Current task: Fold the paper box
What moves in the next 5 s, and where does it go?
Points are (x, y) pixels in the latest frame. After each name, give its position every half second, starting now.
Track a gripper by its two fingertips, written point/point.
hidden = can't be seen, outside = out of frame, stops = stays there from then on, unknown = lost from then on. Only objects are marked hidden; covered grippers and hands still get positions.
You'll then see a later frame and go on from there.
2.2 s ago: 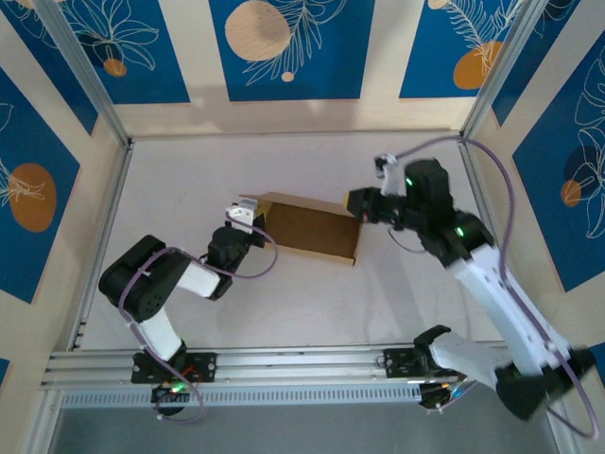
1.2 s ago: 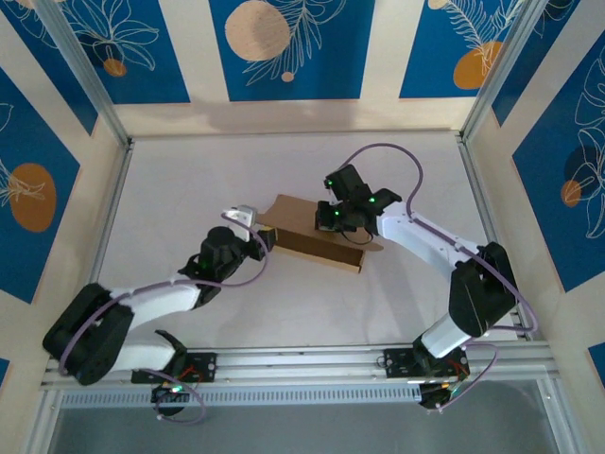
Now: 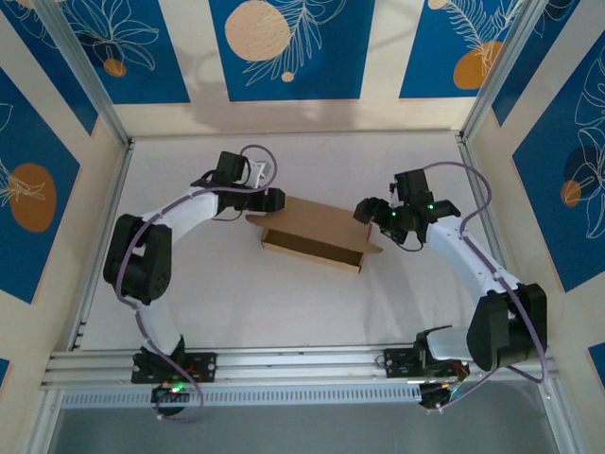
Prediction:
brown cardboard box: (316, 235) (313, 233) (311, 232) (310, 233) (309, 234) (308, 236) (308, 234) (308, 235) (303, 234) (303, 228) (302, 222)
robot's left gripper: (266, 200)/(284, 201) (264, 208)/(281, 207) (261, 218)/(277, 215) (258, 220)/(274, 217) (259, 225)/(272, 221) (261, 226)/(270, 223) (263, 223)/(268, 221) (262, 221)/(266, 220) (260, 220)/(263, 219) (237, 208)/(253, 206) (276, 226)/(289, 257)
robot's right gripper: (358, 216)/(381, 229) (355, 227)/(374, 243) (345, 213)/(364, 228) (348, 222)/(364, 232) (352, 228)/(364, 237) (355, 232)/(359, 235) (351, 229)/(363, 237) (349, 218)/(366, 237) (338, 223)/(347, 237) (342, 220)/(348, 233) (341, 217)/(346, 231)

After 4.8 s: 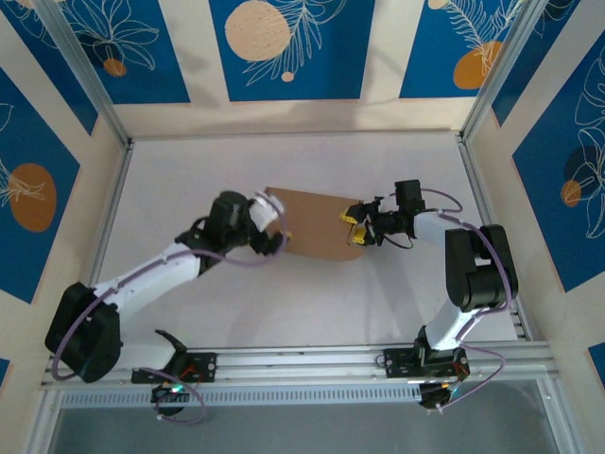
brown cardboard box: (303, 225) (301, 219) (302, 213) (296, 213) (290, 236) (285, 249) (283, 250) (284, 259) (285, 260) (284, 257) (284, 251)
robot's left gripper: (267, 209)/(287, 231) (289, 223)/(294, 251) (291, 217)/(292, 233) (292, 209)/(292, 226) (295, 224)/(295, 246) (287, 232)/(291, 249) (290, 251)/(298, 274) (254, 230)/(270, 236) (225, 262)/(245, 259) (233, 254)/(239, 252) (235, 248)/(239, 246)
robot's right gripper: (342, 219)/(347, 232) (340, 215)/(344, 229) (340, 211)/(343, 226) (346, 204)/(357, 228) (368, 193)/(387, 202) (351, 209)/(371, 209) (354, 209)/(372, 217) (326, 236)/(338, 239) (328, 250)/(333, 251) (330, 239)/(342, 243) (328, 233)/(343, 245)

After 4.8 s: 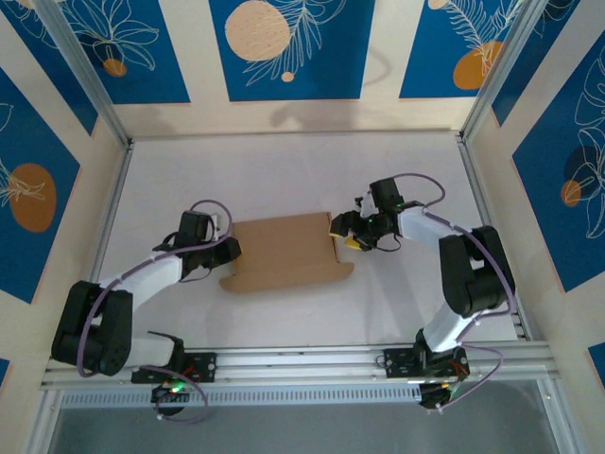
brown cardboard box: (285, 253) (282, 248) (279, 244) (277, 239) (286, 224) (283, 216) (285, 210) (287, 215) (289, 221) (282, 235) (273, 248)
robot's left gripper: (234, 252)/(239, 249) (237, 245)/(240, 243) (234, 237)/(236, 236) (224, 239)/(240, 234) (247, 207)/(271, 230) (280, 233)/(282, 264) (298, 216)/(294, 237) (300, 210)/(296, 222) (304, 187)/(299, 208) (296, 242)/(291, 262) (304, 248)/(301, 275)
robot's right gripper: (330, 233)/(345, 242) (321, 232)/(336, 246) (322, 227)/(328, 237) (323, 230)/(328, 236) (328, 231)/(331, 236) (328, 226)/(331, 232) (329, 220)/(331, 227) (332, 214)/(336, 229) (355, 190)/(367, 199) (367, 207)/(377, 217) (365, 216)/(376, 228)

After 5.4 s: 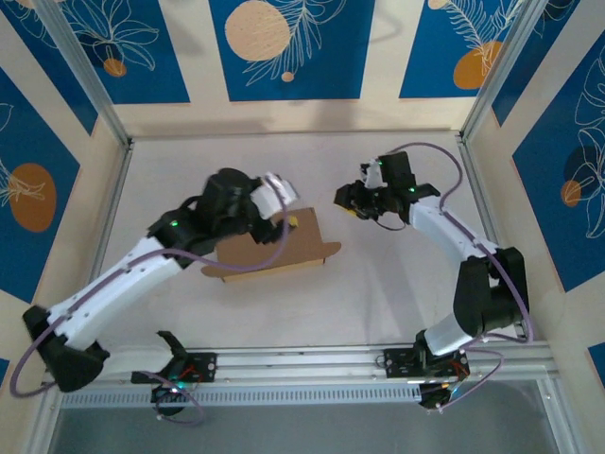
brown cardboard box: (270, 246) (271, 247) (273, 248) (272, 232) (271, 228) (270, 227) (269, 225) (269, 222) (270, 219) (271, 216) (275, 215)
robot's left gripper: (277, 192)/(294, 219) (203, 241)/(229, 236) (213, 251)/(226, 245) (222, 235)/(222, 235) (228, 230)/(228, 230) (227, 226)/(227, 226) (222, 224)/(222, 224) (223, 223)/(223, 223) (227, 225)/(227, 225) (228, 225)/(228, 225) (231, 227)/(231, 227)
robot's right gripper: (334, 201)/(342, 206) (305, 234)/(307, 235) (308, 246)/(310, 247) (326, 216)/(339, 227) (315, 207)/(330, 221) (310, 212)/(320, 226) (303, 205)/(316, 217) (301, 222)/(320, 228) (299, 216)/(318, 211) (296, 204)/(319, 203) (301, 195)/(310, 214)

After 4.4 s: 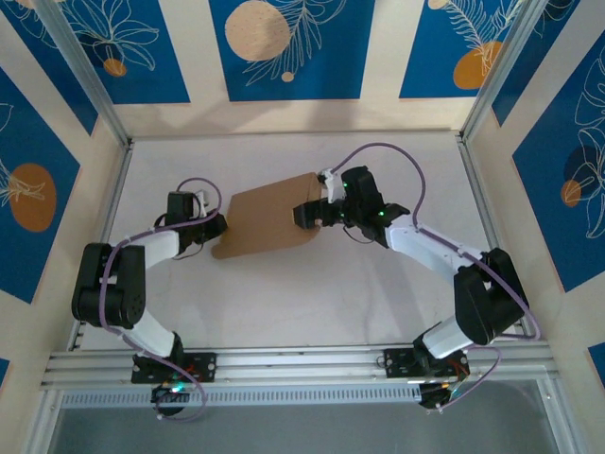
brown cardboard box: (270, 217) (274, 215) (278, 214) (283, 218) (286, 217) (287, 212) (286, 205) (288, 195) (287, 193) (284, 204) (288, 237)
robot's left gripper: (227, 225)/(227, 225) (231, 226)/(231, 226) (232, 228)/(232, 228) (237, 231)/(238, 231) (221, 231)/(237, 230) (269, 211)/(283, 243) (276, 208)/(279, 230) (278, 199)/(279, 209) (277, 195)/(278, 206) (276, 197)/(278, 211) (278, 237)/(277, 252)
robot's right gripper: (294, 214)/(318, 206) (303, 196)/(312, 216) (303, 196)/(316, 205) (303, 210)/(315, 217) (307, 209)/(316, 217) (314, 204)/(319, 217) (314, 198)/(318, 213) (316, 189)/(319, 203) (320, 186)/(324, 208) (364, 180)/(376, 197) (359, 207)/(376, 200)

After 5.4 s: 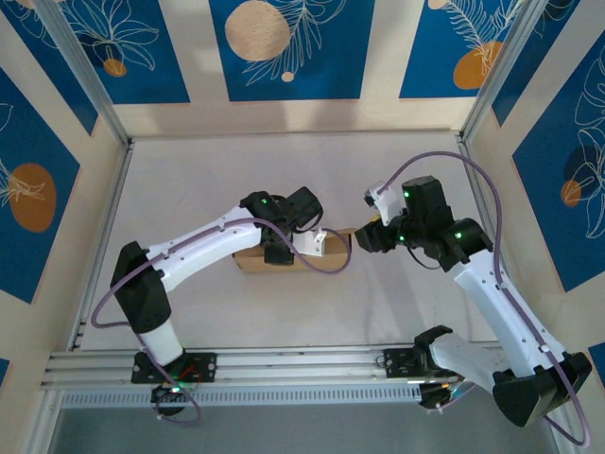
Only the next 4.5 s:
robot's left gripper: (285, 242)/(284, 257) (286, 243)/(285, 259) (286, 244)/(285, 258) (289, 230)/(290, 258) (251, 196)/(266, 218) (216, 207)/(238, 217) (213, 210)/(237, 220) (222, 218)/(238, 228) (231, 221)/(235, 224) (236, 223)/(236, 223)
robot's right gripper: (357, 233)/(371, 222) (355, 244)/(372, 225) (354, 236)/(359, 229) (355, 234)/(356, 233) (355, 232)/(355, 231) (354, 229)/(355, 228) stops

